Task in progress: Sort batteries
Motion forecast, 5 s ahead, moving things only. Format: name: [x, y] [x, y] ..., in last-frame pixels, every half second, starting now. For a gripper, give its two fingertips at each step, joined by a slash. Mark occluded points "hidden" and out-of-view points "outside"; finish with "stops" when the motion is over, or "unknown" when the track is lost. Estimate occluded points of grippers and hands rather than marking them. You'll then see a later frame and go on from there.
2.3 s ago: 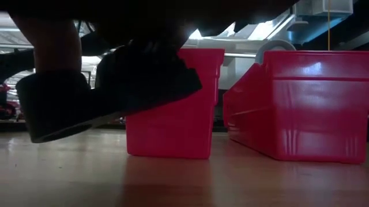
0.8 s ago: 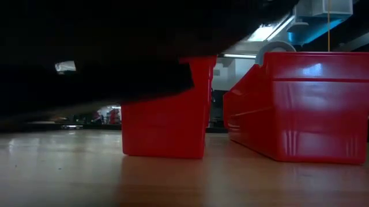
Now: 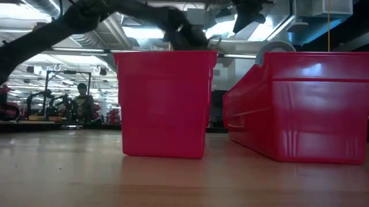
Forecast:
slim reddish battery: hidden [243, 68] [254, 63] hidden hidden hidden hidden hidden hidden hidden hidden
robot's left gripper: [201, 90]/[202, 89] [232, 73]/[233, 71] [241, 69]/[241, 67] [250, 66]/[249, 62] [223, 71]/[223, 66] [166, 80]/[169, 77] [124, 77]/[130, 76] [81, 103]/[89, 105] [85, 109]/[92, 112] [81, 112]/[84, 115] [77, 118]/[77, 121]
robot's right gripper: [235, 33]/[235, 33] [235, 33]/[235, 34] [232, 32]/[232, 32] [231, 30]/[231, 30] [233, 31]/[233, 31] [234, 32]/[234, 32] [232, 41]/[232, 41] [221, 44]/[221, 44] [221, 44]/[221, 44] stops

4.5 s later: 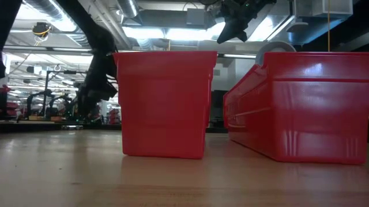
robot's left gripper: [81, 112]/[84, 115] [77, 118]/[77, 121] [77, 120]/[73, 123] [75, 122]/[70, 125] [71, 125]/[65, 128] [70, 126]/[65, 128] [71, 129]/[66, 130] [69, 129]/[66, 130] [69, 129]/[66, 130] [70, 128]/[66, 130] [67, 124]/[61, 126]

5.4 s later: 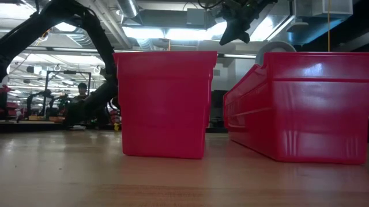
silver and black battery: [77, 128] [78, 128] [79, 128] [78, 128] [75, 128] [71, 129] [66, 130] [61, 130] [54, 131] [46, 132] [35, 133]
robot's left gripper: [69, 125]/[63, 126] [69, 128]/[62, 129] [68, 128]/[66, 129] [74, 126]/[73, 127] [93, 118]/[92, 118] [127, 98]/[126, 97] [151, 84]/[150, 81] [181, 73]/[181, 67] [149, 84]/[148, 73] [80, 105]/[77, 104] [42, 125]/[35, 124]
robot's right gripper: [221, 45]/[221, 45] [221, 44]/[221, 44] [221, 44]/[221, 44] [221, 44]/[221, 44] [221, 44]/[221, 44] [221, 44]/[221, 44] [224, 45]/[224, 46] [227, 46]/[227, 46] [224, 43]/[224, 43] [218, 37]/[218, 37] [217, 39]/[217, 39]

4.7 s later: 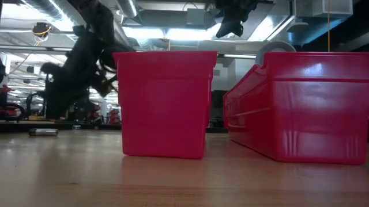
silver and black battery: [43, 132] [30, 133] [29, 134] [41, 127] hidden hidden hidden hidden hidden hidden hidden
robot's left gripper: [56, 117]/[51, 117] [43, 127]/[34, 126] [25, 144]/[14, 146] [44, 135]/[41, 135] [142, 74]/[142, 72] [217, 41]/[218, 39] [254, 70]/[255, 68] [255, 78]/[259, 68] [229, 64]/[232, 55] [137, 92]/[143, 92] [103, 115]/[112, 114]
robot's right gripper: [217, 37]/[217, 37] [217, 39]/[217, 39] [218, 39]/[218, 40] [217, 39]/[217, 39] [218, 42]/[218, 42] [226, 31]/[227, 31] [237, 22]/[237, 22] [241, 11]/[242, 11] [242, 11]/[242, 11] [241, 13]/[241, 13] [240, 15]/[240, 15]

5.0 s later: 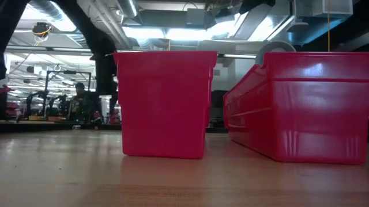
robot's left gripper: [103, 115]/[112, 114] [93, 124]/[103, 124] [97, 128]/[106, 127] [97, 129]/[100, 129] [103, 128]/[105, 128] [151, 91]/[153, 90] [170, 67]/[171, 64] [173, 63]/[176, 59] [167, 67]/[172, 62] [166, 59]/[180, 43] [99, 76]/[109, 76]
robot's right gripper: [240, 15]/[240, 15] [240, 15]/[240, 15] [236, 18]/[236, 19] [237, 42]/[237, 42] [235, 41]/[235, 41] [228, 36]/[228, 36] [224, 33]/[225, 33] [232, 37]/[233, 38] [232, 36]/[232, 36] [227, 32]/[227, 32] [215, 24]/[215, 24]

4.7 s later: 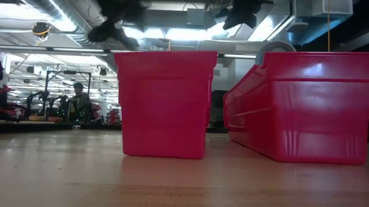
robot's left gripper: [142, 50]/[153, 40] [94, 96]/[103, 96] [82, 111]/[82, 115] [74, 117]/[71, 120] [87, 119]/[83, 122] [81, 122]/[76, 125] [80, 124]/[76, 126] [81, 122]/[76, 125] [80, 124]/[71, 126] stops
robot's right gripper: [224, 30]/[224, 30] [212, 23]/[212, 24] [213, 26]/[213, 26] [220, 34]/[220, 34] [223, 39]/[223, 39] [225, 41]/[225, 41] [226, 41]/[226, 41] [226, 41]/[226, 41] [228, 43]/[228, 43] [234, 46]/[234, 46] [236, 47]/[236, 47]

